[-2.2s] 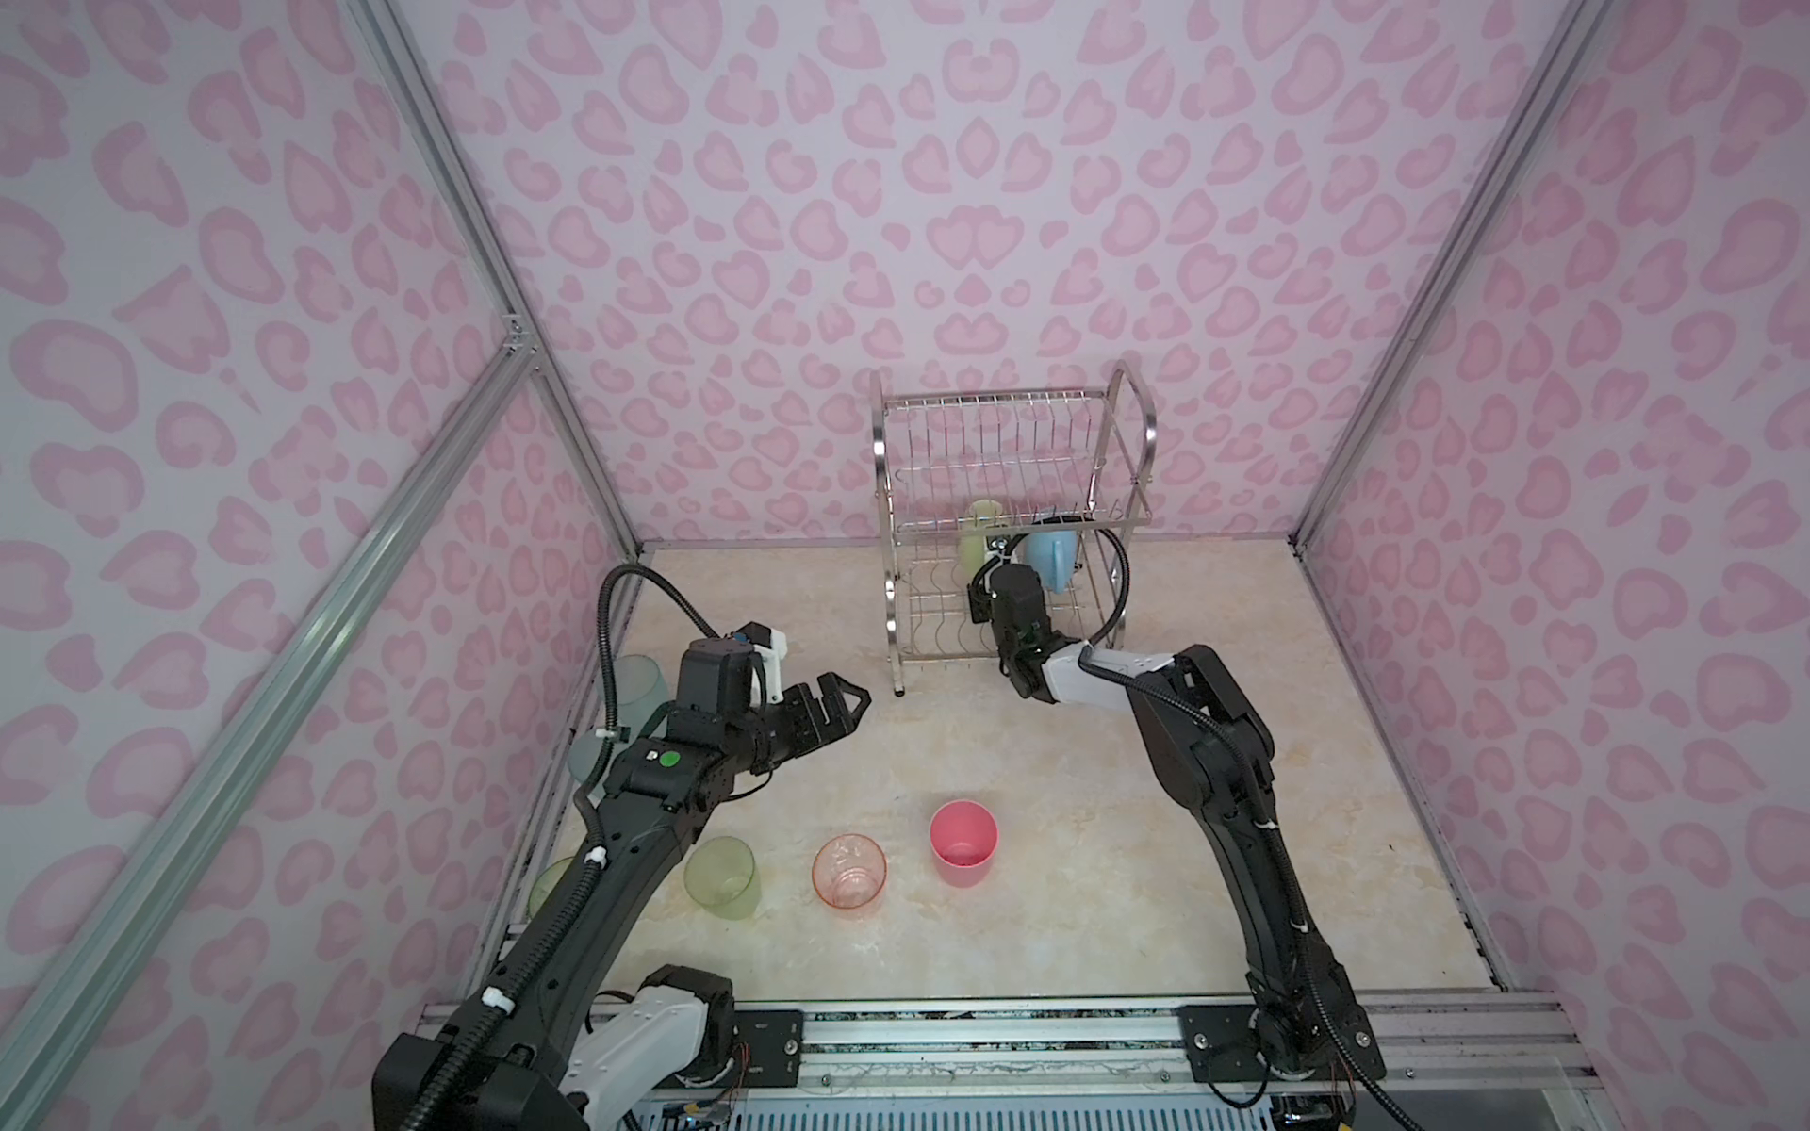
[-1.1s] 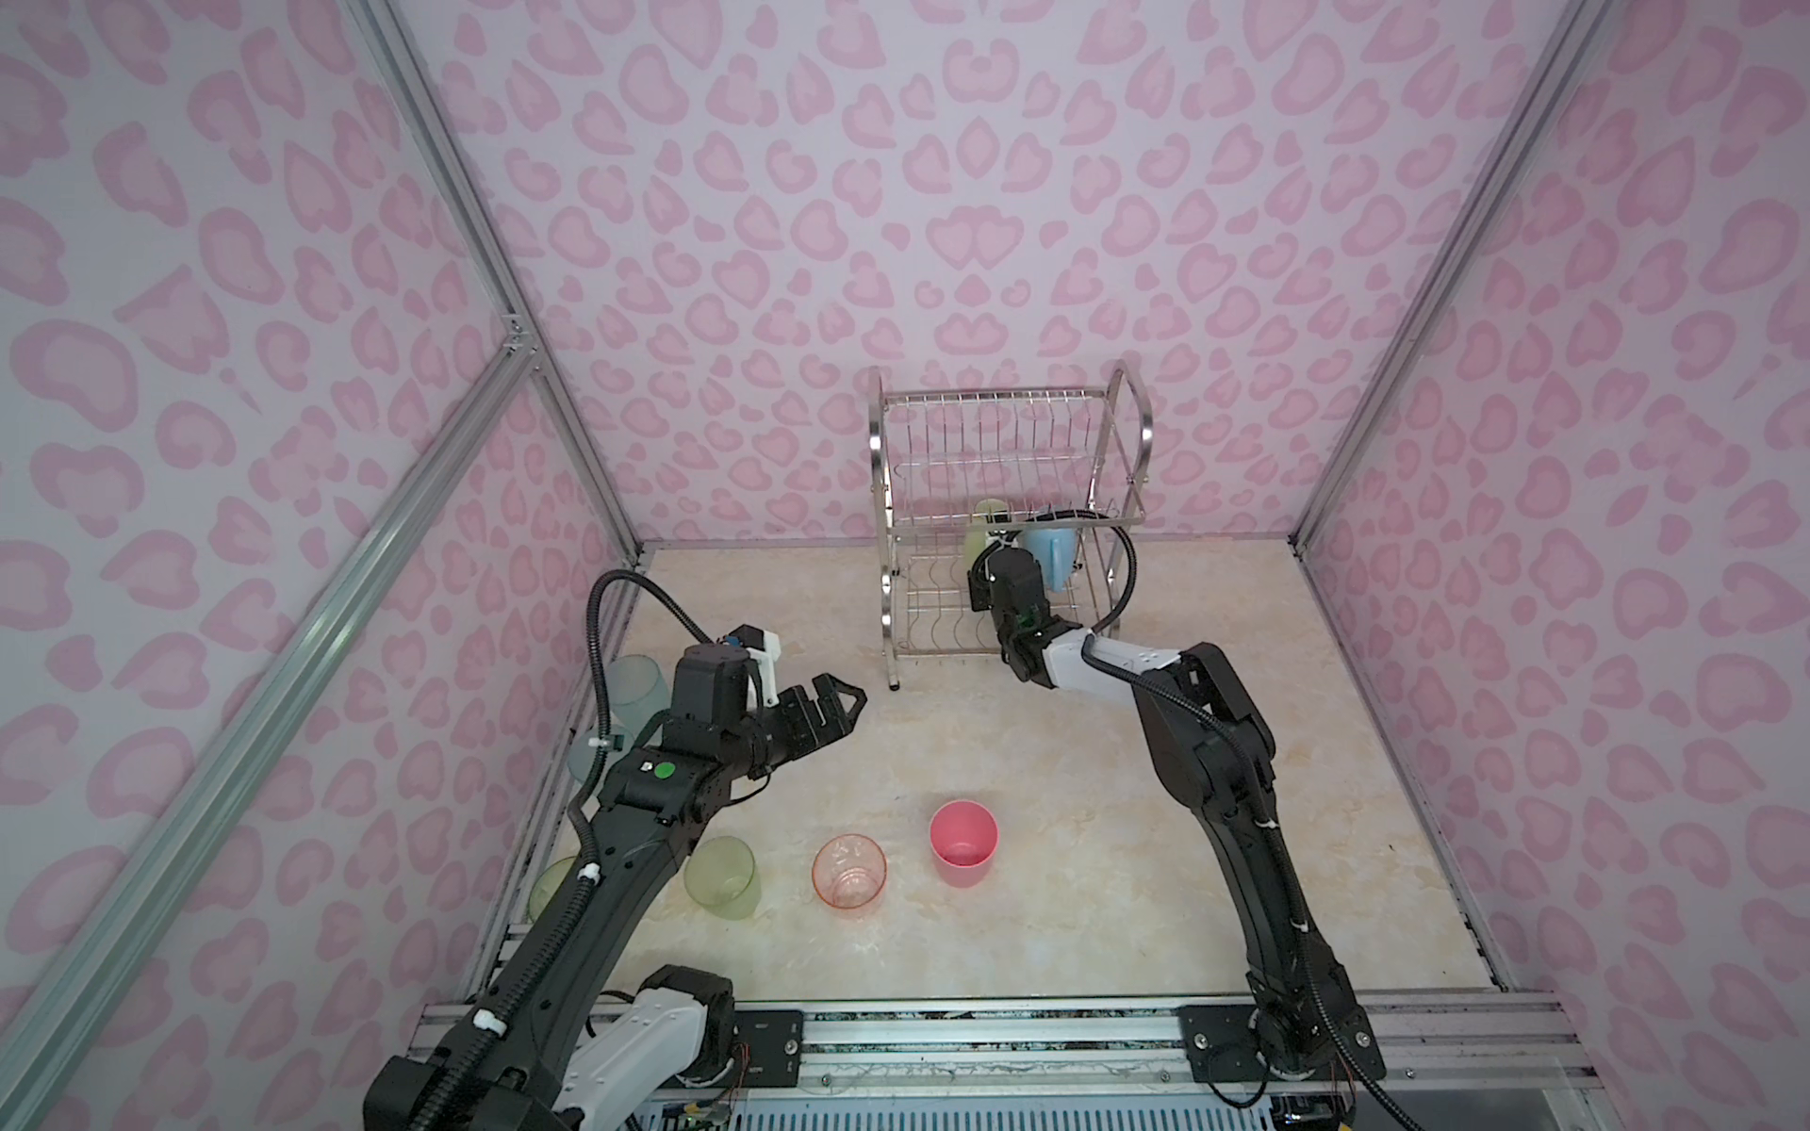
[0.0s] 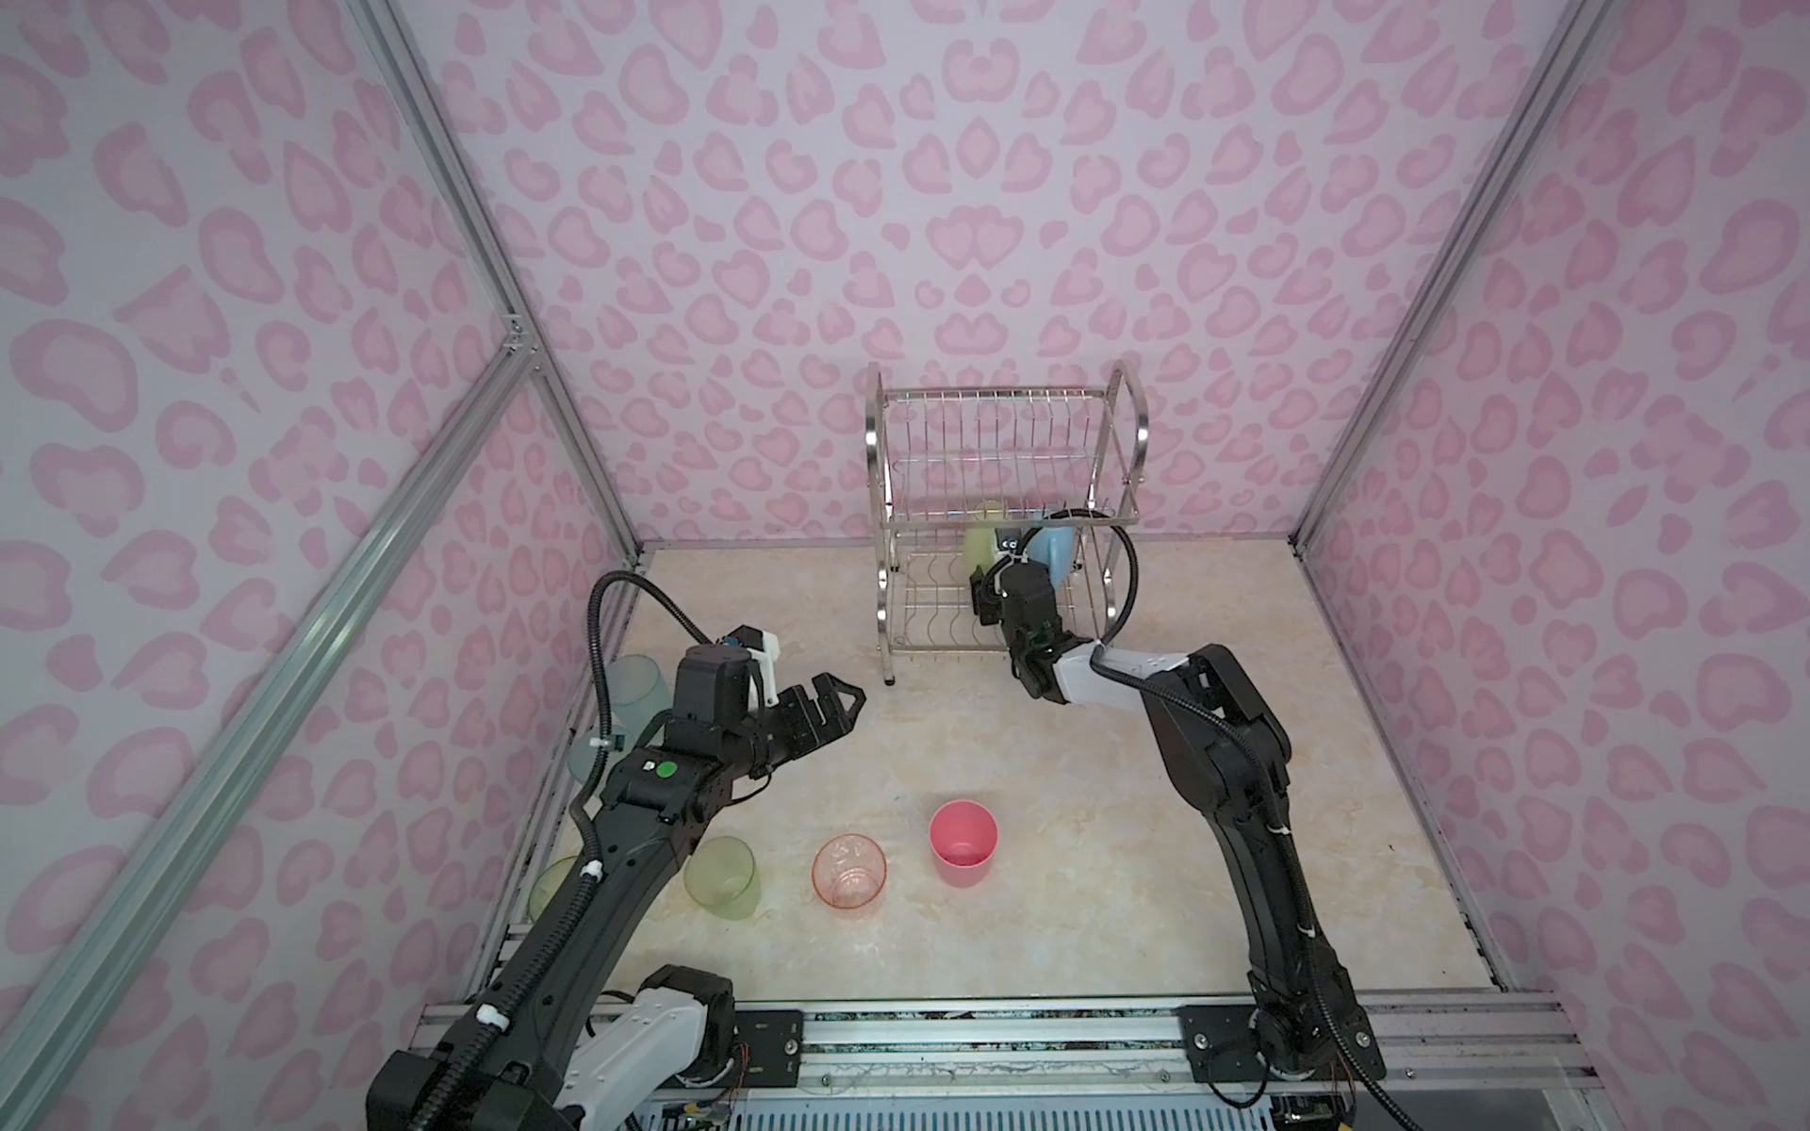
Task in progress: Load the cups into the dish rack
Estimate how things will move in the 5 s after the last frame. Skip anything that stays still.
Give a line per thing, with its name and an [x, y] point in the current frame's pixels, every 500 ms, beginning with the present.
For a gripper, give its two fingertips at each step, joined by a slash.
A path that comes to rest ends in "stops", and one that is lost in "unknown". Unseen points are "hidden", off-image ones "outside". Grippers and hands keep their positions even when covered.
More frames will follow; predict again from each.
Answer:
robot's left gripper: [806, 725]/[862, 695] [805, 727]/[861, 697] [799, 736]/[857, 705] [785, 726]/[846, 698] [755, 707]/[823, 687] [700, 678]/[771, 661] [642, 663]/[708, 646] [626, 672]/[679, 653] [646, 674]/[679, 661] [657, 675]/[667, 671] [670, 664]/[674, 662]
robot's right gripper: [981, 567]/[1023, 560] [984, 584]/[1032, 576] [987, 599]/[1037, 590] [980, 599]/[1030, 586] [964, 623]/[1009, 604] [936, 679]/[973, 651] [944, 691]/[974, 660] [924, 700]/[949, 672] stops

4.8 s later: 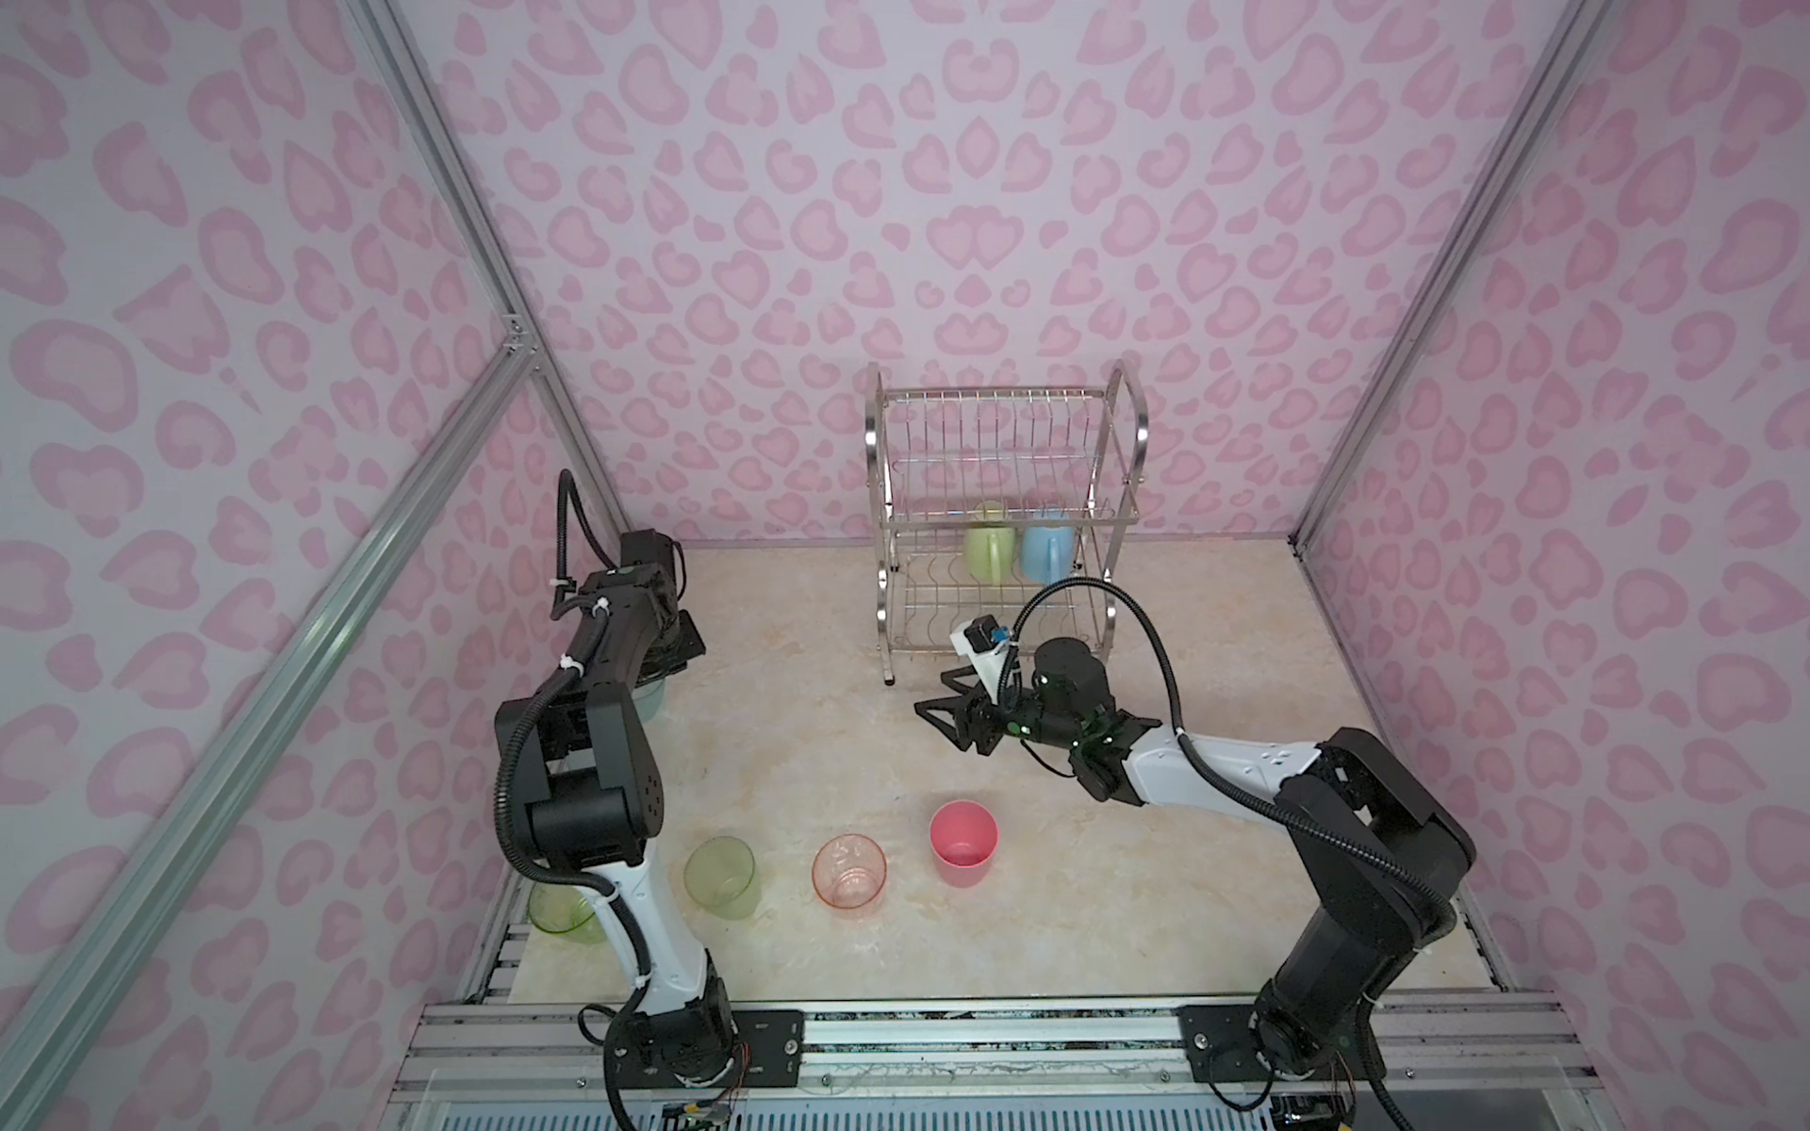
translucent teal cup: [636, 684] [687, 659] [761, 669] [823, 673] [872, 649] [928, 631] [950, 630] [959, 631] [961, 635] stops
robot's left gripper: [661, 671]/[666, 669] [712, 648]/[716, 646] [783, 654]/[786, 652] [823, 656]/[826, 653] [864, 634]/[866, 631] [917, 618]/[918, 615] [937, 616]/[937, 613] [956, 616]/[956, 613] [957, 625]/[960, 603] [923, 636]/[937, 605] [848, 664]/[892, 637]
robot's right gripper: [916, 707]/[940, 681] [923, 701]/[951, 680] [916, 699]/[947, 684] [927, 678]/[962, 674] [956, 643]/[987, 656] [985, 607]/[999, 640] [970, 594]/[979, 634] [964, 592]/[970, 630] [966, 592]/[971, 622] [972, 598]/[987, 622] [961, 612]/[994, 618]

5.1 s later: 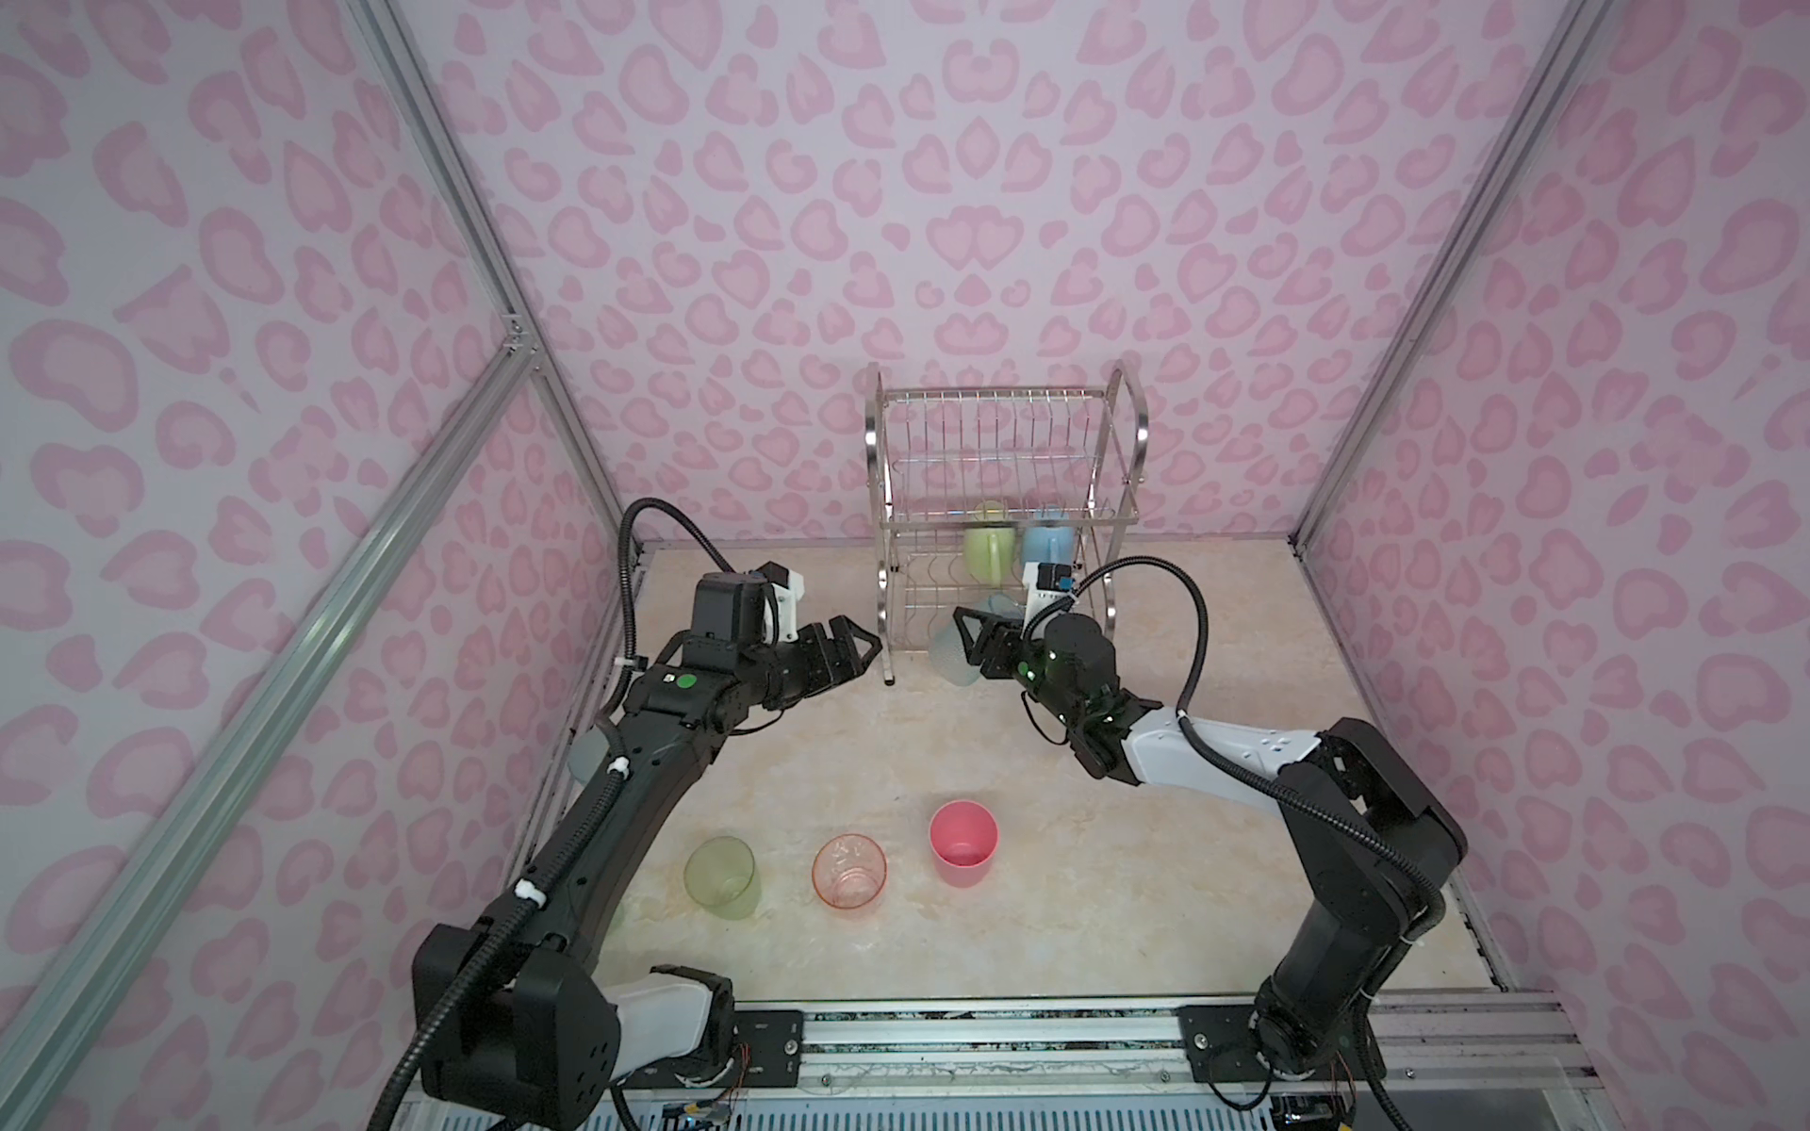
translucent teal cup: [964, 647] [961, 618] [961, 591] [954, 583] [946, 576] [941, 567] [938, 558] stops
robot's left gripper: [830, 668]/[880, 644] [773, 687]/[839, 675] [756, 692]/[824, 684] stops
robot's right gripper: [959, 612]/[994, 614] [945, 593]/[985, 584] [937, 584]/[977, 571] [926, 573]/[965, 561] [916, 566]/[956, 554] [918, 561]/[957, 552] [913, 549]/[952, 541] [913, 536]/[952, 530] [909, 535]/[958, 528] [906, 550]/[964, 540] [915, 561]/[976, 552]

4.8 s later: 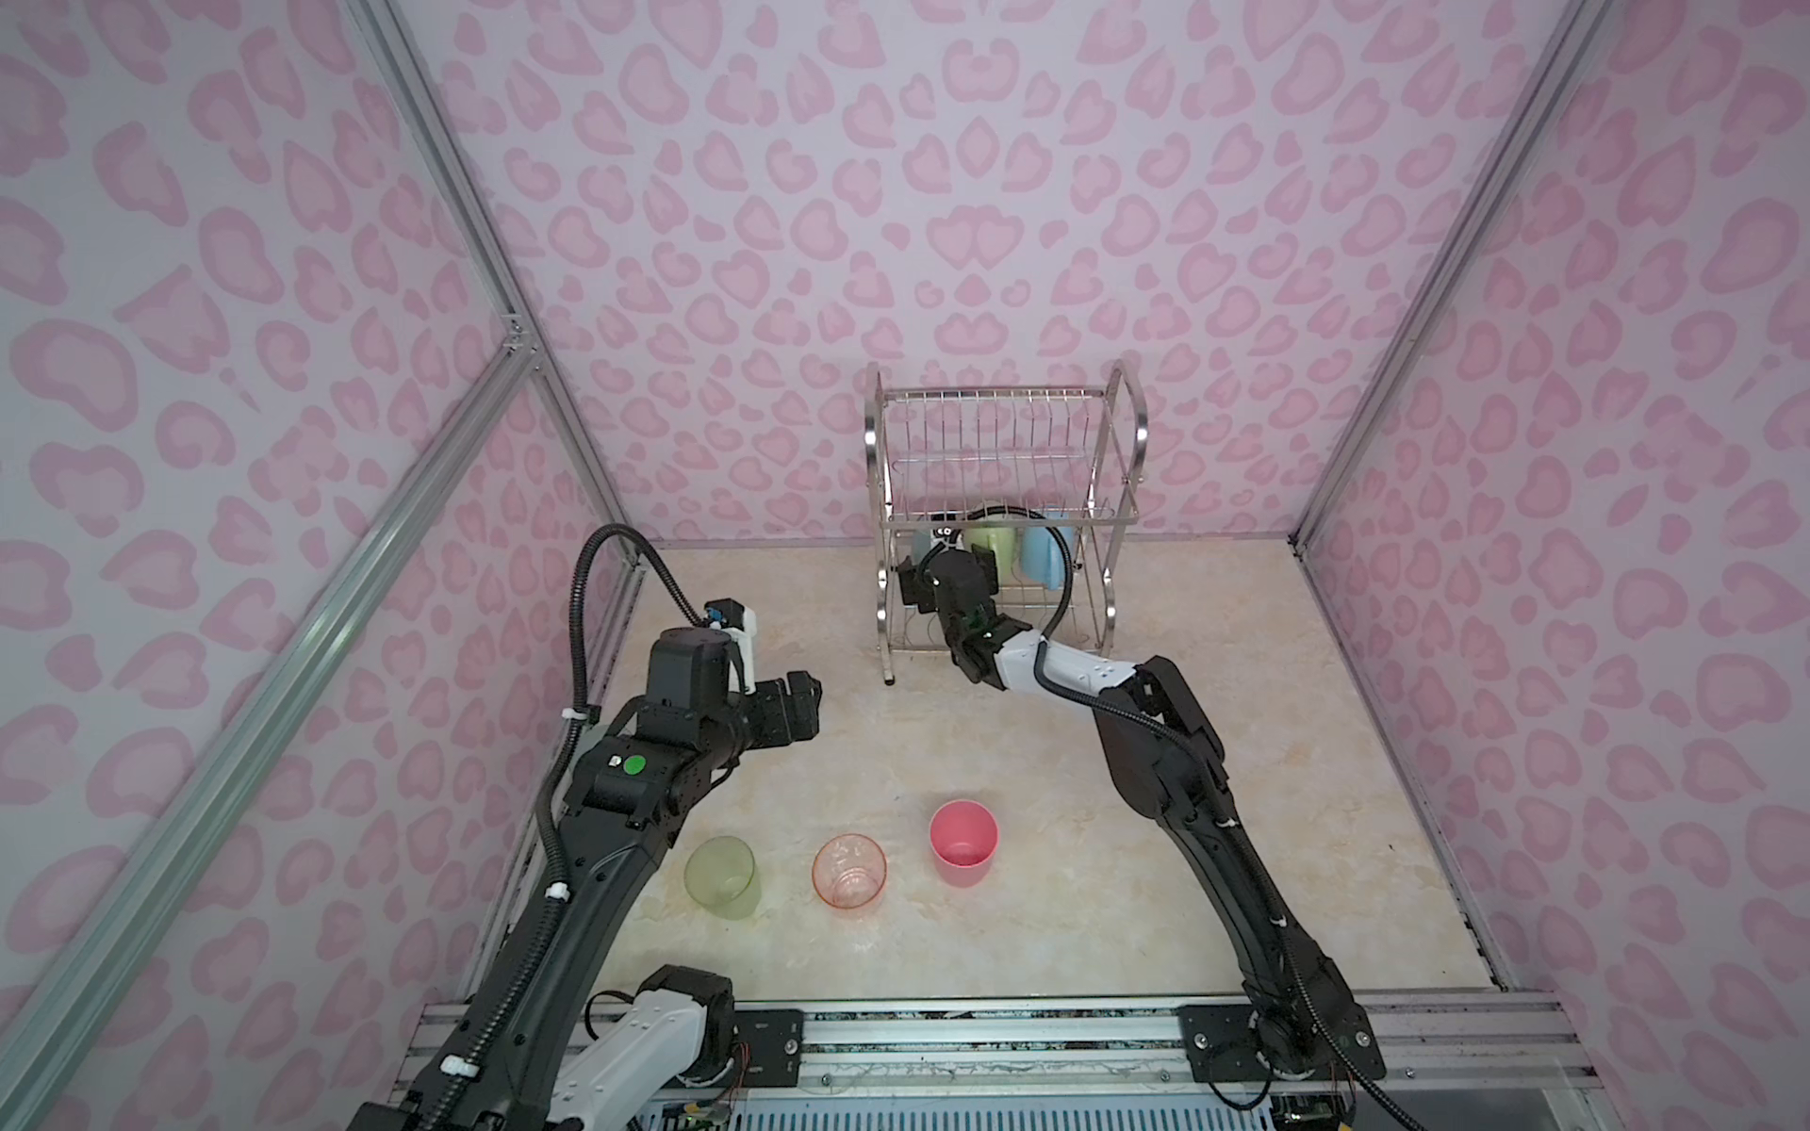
bright pink cup: [964, 843] [964, 843] [964, 843] [964, 843] [964, 843] [964, 843] [964, 843] [962, 838] [964, 827] [948, 752] [963, 704]
robot's left gripper: [750, 696]/[819, 687] [752, 696]/[820, 688] [754, 698]/[821, 689] [777, 706]/[835, 700] [858, 740]/[910, 753] [914, 775]/[955, 801] [929, 798]/[955, 819] [936, 804]/[948, 814] [942, 800]/[946, 803] [918, 741]/[922, 742] [926, 702]/[929, 702]
robot's right gripper: [911, 557]/[970, 547] [921, 576]/[981, 565] [932, 613]/[990, 598] [967, 660]/[1020, 644] [1003, 689]/[1054, 685] [1050, 713]/[1095, 717] [1058, 714]/[1102, 720] [1059, 714]/[1102, 720] [1059, 705]/[1103, 712] [1060, 685]/[1105, 694] [1045, 650]/[1086, 672]

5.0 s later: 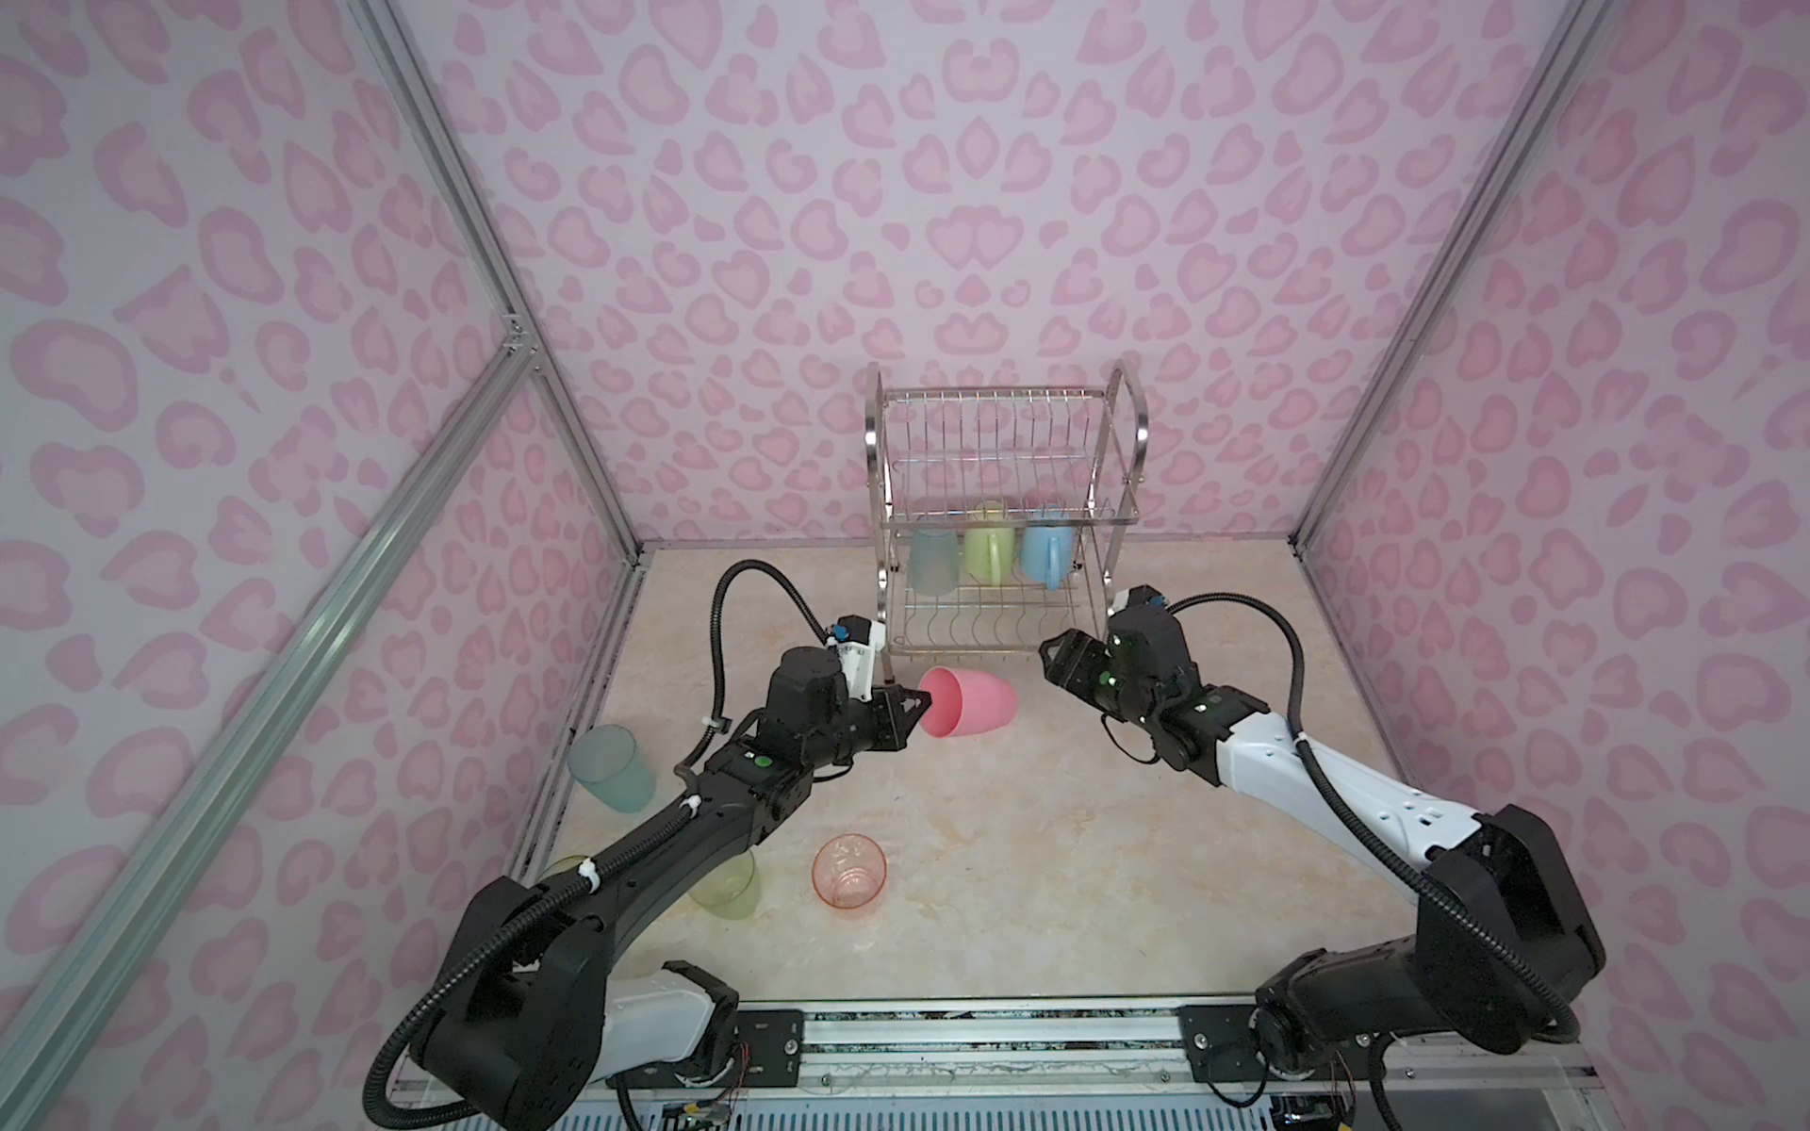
bright pink cup: [964, 701] [968, 680] [969, 663] [965, 657] [963, 649] [990, 633] [1011, 627] [1029, 615] [1041, 604] stops
robot's left gripper: [927, 699]/[929, 699] [928, 675]/[930, 675] [931, 661]/[933, 660] [928, 658]/[930, 658] [921, 657]/[928, 656] [900, 666]/[930, 661] [876, 679]/[915, 673] [871, 694]/[915, 688] stops
robot's right gripper: [1044, 647]/[1084, 670] [1035, 620]/[1052, 667] [1006, 610]/[1014, 663] [963, 617]/[970, 669] [966, 620]/[970, 655] [989, 602]/[1009, 631] [1001, 621]/[1043, 627] [1005, 601]/[1050, 601] [1015, 587]/[1059, 587] [1025, 578]/[1067, 582] [1031, 585]/[1073, 590]

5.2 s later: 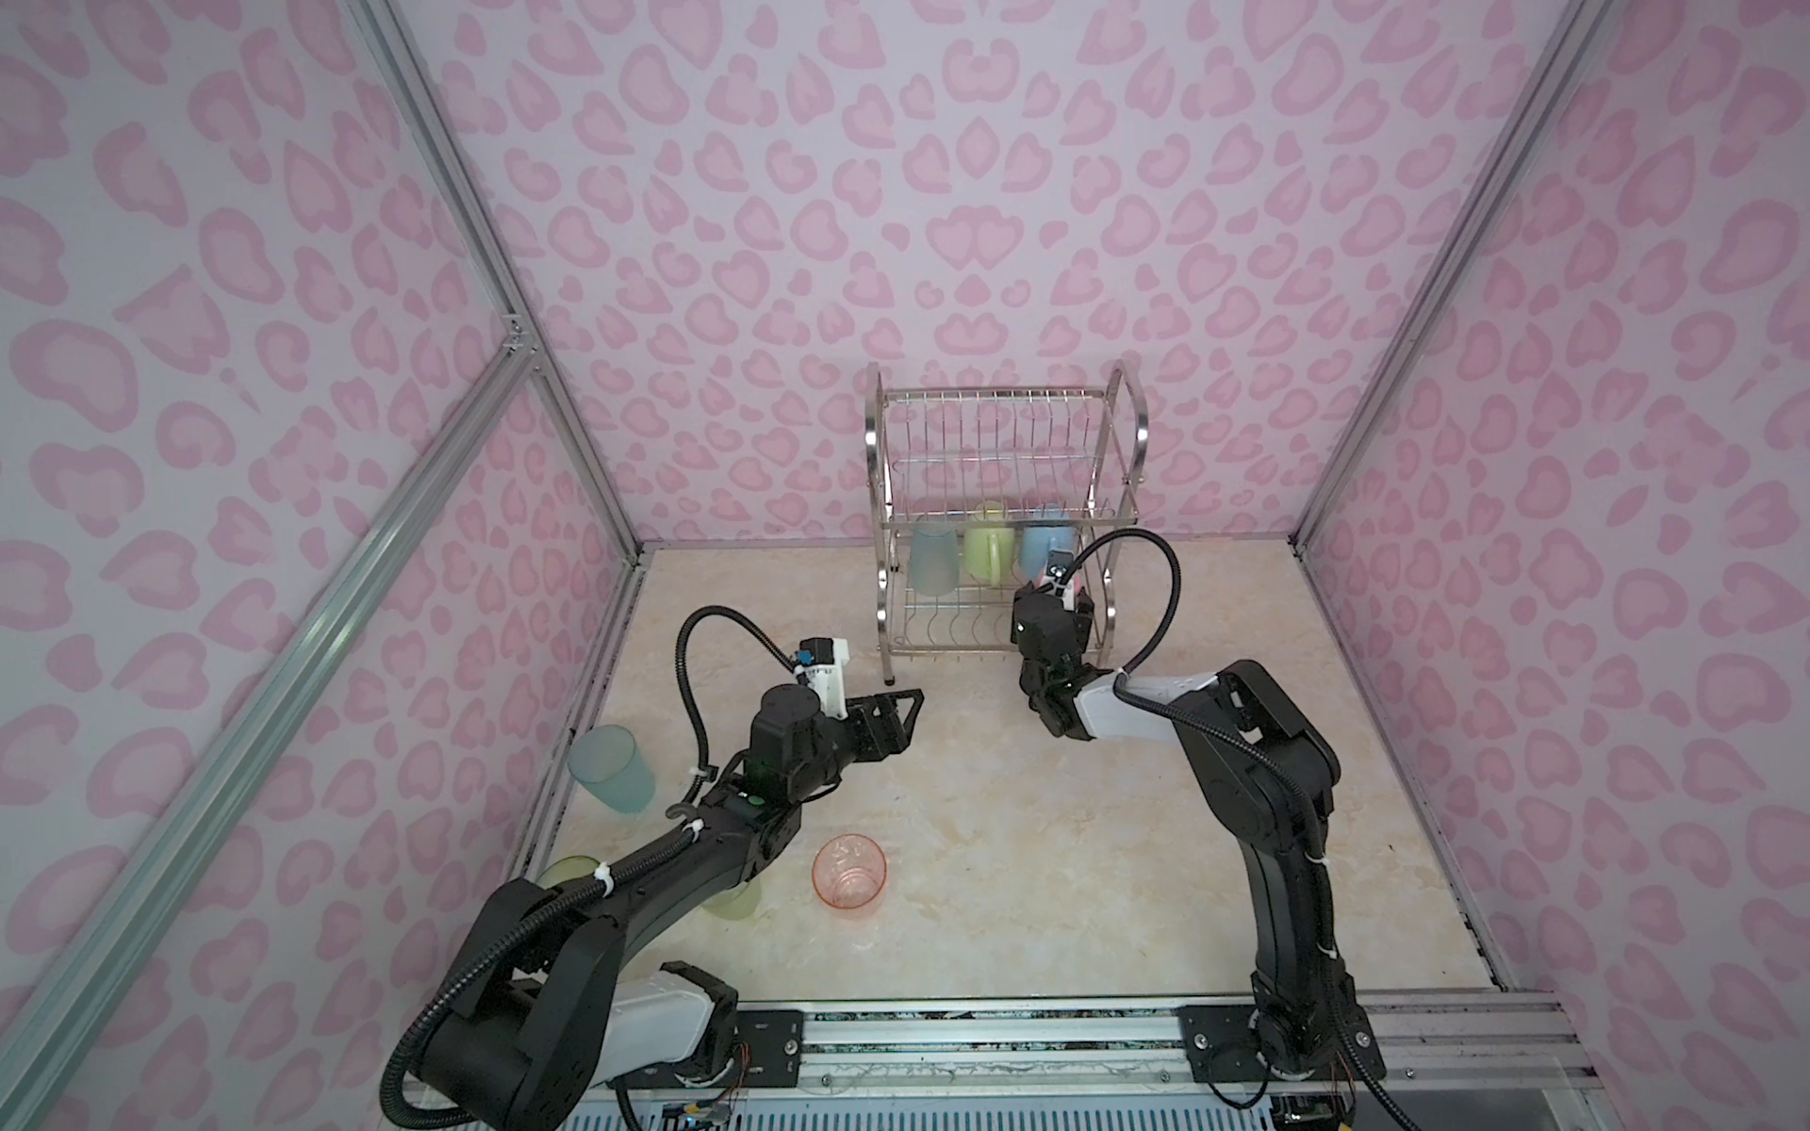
clear peach cup: [849, 874] [849, 874] [849, 874] [849, 874] [849, 874] [849, 874] [849, 874] [849, 872] [850, 868] [853, 863] [882, 834]
robot's left gripper: [878, 701]/[922, 696] [879, 702]/[924, 697] [879, 702]/[924, 697] [874, 705]/[920, 699] [865, 706]/[912, 697] [841, 727]/[893, 715] [793, 816]/[843, 808] [784, 867]/[821, 862] [810, 878]/[828, 876] [821, 873]/[827, 872] [856, 837]/[861, 837]
robot's right gripper: [1035, 584]/[1076, 590] [1028, 584]/[1085, 593] [1020, 580]/[1085, 588] [1017, 595]/[1085, 597] [999, 629]/[1065, 622] [1002, 685]/[1061, 672] [1001, 719]/[1056, 703] [997, 735]/[1049, 715] [995, 740]/[1044, 721] [1005, 733]/[1056, 719] [1009, 731]/[1060, 718]

